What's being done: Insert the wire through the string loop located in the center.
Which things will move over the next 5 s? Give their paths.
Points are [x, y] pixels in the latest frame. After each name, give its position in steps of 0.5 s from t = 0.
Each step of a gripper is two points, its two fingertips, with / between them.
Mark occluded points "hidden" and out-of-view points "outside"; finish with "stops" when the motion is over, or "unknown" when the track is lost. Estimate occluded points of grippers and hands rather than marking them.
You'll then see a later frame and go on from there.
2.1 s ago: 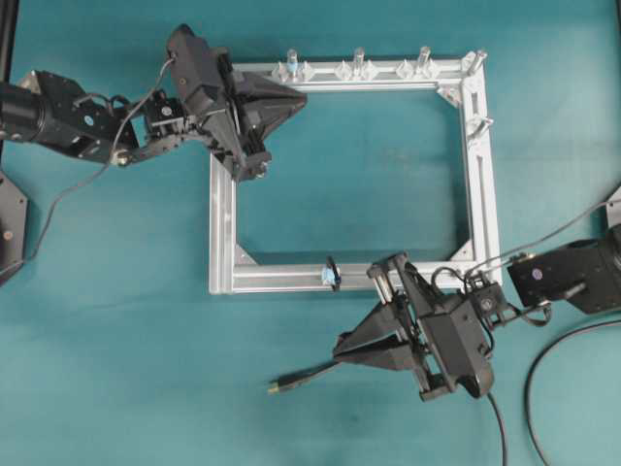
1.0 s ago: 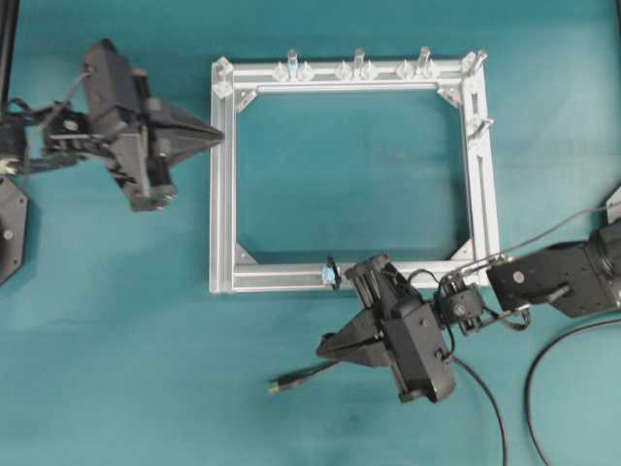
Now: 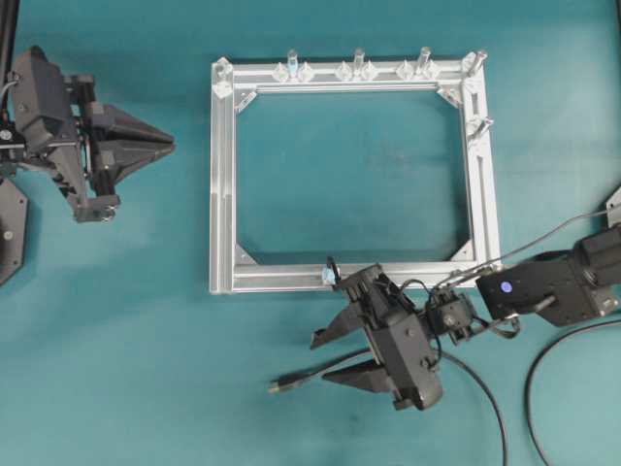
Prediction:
black cable with USB plug: [470, 371] [470, 371] [471, 371] [473, 371] [473, 370] [475, 367] [482, 363] [488, 360] [508, 343] [536, 322] [556, 309]
robot's left gripper: [167, 135]/[172, 153] [161, 143]/[165, 160] [159, 148]/[163, 166] [160, 152]/[163, 169] stops
robot's right gripper: [327, 390]/[311, 350] [322, 403]/[306, 364] [326, 400]/[311, 363] [323, 386]/[320, 379] [320, 387]/[316, 379] [319, 382]/[316, 374] [323, 378]/[320, 370] [327, 375]/[324, 367] [350, 351]/[348, 343] [386, 298]/[384, 290] [403, 273]/[401, 265]

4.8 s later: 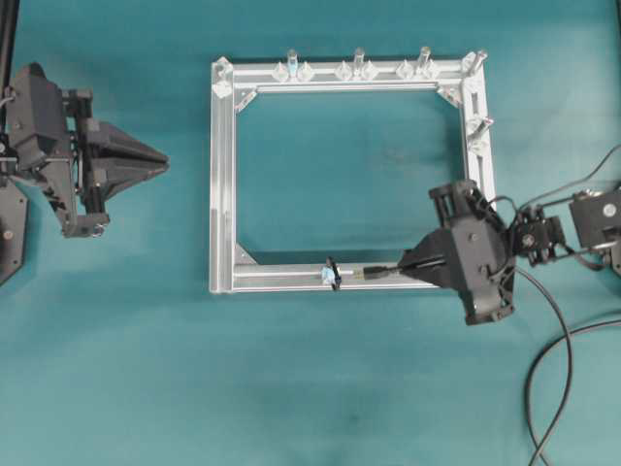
black cable with USB plug: [556, 310] [555, 307] [555, 307] [545, 308] [514, 314] [506, 314] stops
robot's left gripper: [163, 155]/[166, 173] [162, 155]/[165, 173] [162, 155]/[165, 173] [163, 155]/[166, 173] [164, 159]/[167, 177] [165, 162]/[168, 179] [166, 163]/[168, 180] [173, 172]/[175, 190] [205, 181]/[208, 234] [239, 196]/[240, 260] [274, 219]/[272, 284]
robot's right gripper: [402, 276]/[400, 268] [403, 273]/[401, 265] [403, 272]/[401, 264] [392, 274]/[390, 266] [353, 275]/[352, 267] [336, 275]/[335, 267] stops

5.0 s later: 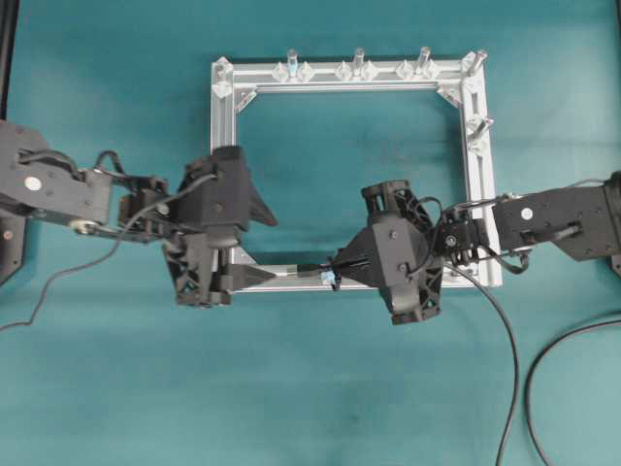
black cable with USB plug: [503, 314] [503, 314] [503, 314] [503, 314] [503, 314] [503, 314] [501, 314] [497, 315] [486, 315] [445, 319] [414, 318]
robot's left gripper: [276, 220]/[274, 285] [304, 238]/[301, 302] [309, 243]/[307, 305] [310, 245]/[309, 300] [312, 262]/[311, 281] [311, 263]/[311, 281] [311, 263]/[311, 281] [311, 263]/[311, 281] [310, 263]/[310, 282] [244, 257]/[243, 276] [211, 254]/[210, 272]
robot's right gripper: [334, 275]/[333, 267] [334, 275]/[333, 267] [334, 275]/[333, 267] [334, 275]/[332, 267] [334, 275]/[333, 267] [333, 275]/[332, 267] [334, 275]/[332, 267] [343, 297]/[335, 243] [347, 295]/[340, 242] stops

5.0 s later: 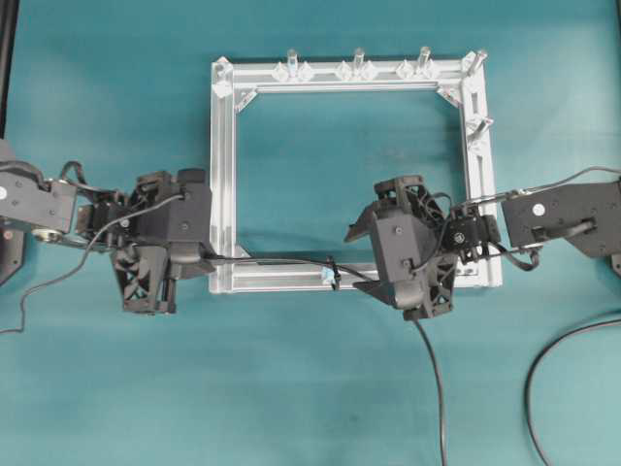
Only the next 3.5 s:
black cable with USB plug: [414, 318] [389, 313] [377, 312] [380, 312] stops
robot's left gripper: [212, 254]/[211, 272] [182, 266]/[181, 284] [161, 267]/[160, 285] [168, 269]/[168, 286] [173, 271]/[173, 288] [167, 257]/[167, 302] [180, 257]/[178, 300] [183, 247]/[176, 293]

